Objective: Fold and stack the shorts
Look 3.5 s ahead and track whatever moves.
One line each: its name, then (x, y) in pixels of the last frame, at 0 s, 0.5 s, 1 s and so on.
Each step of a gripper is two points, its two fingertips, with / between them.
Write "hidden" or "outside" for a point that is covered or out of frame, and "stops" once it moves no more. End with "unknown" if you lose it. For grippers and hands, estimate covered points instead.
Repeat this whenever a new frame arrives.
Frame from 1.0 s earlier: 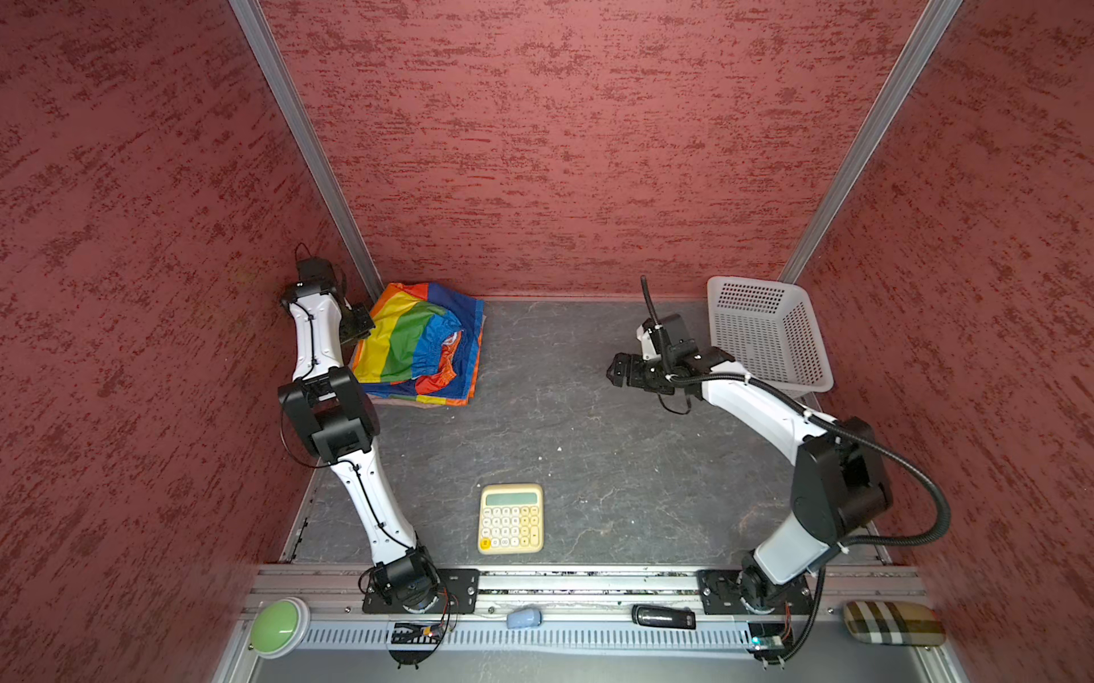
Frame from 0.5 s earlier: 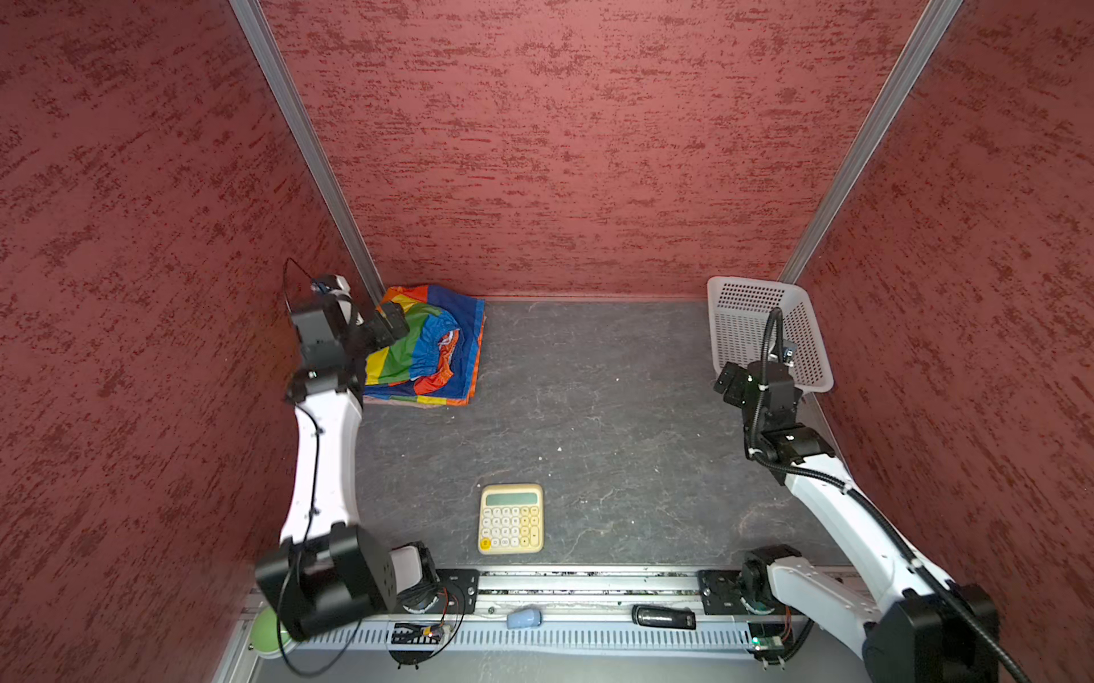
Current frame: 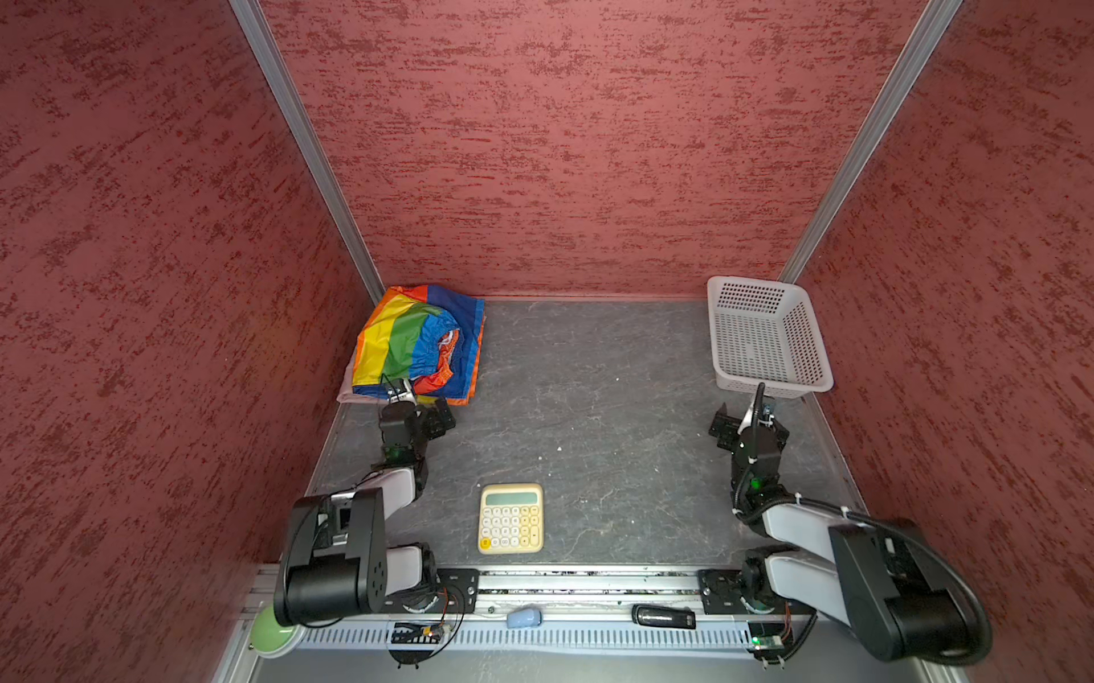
robot's left gripper: (405, 413)/(444, 399) (426, 379)/(466, 376) stops
robot's right gripper: (724, 405)/(768, 418) (729, 375)/(770, 387) stops

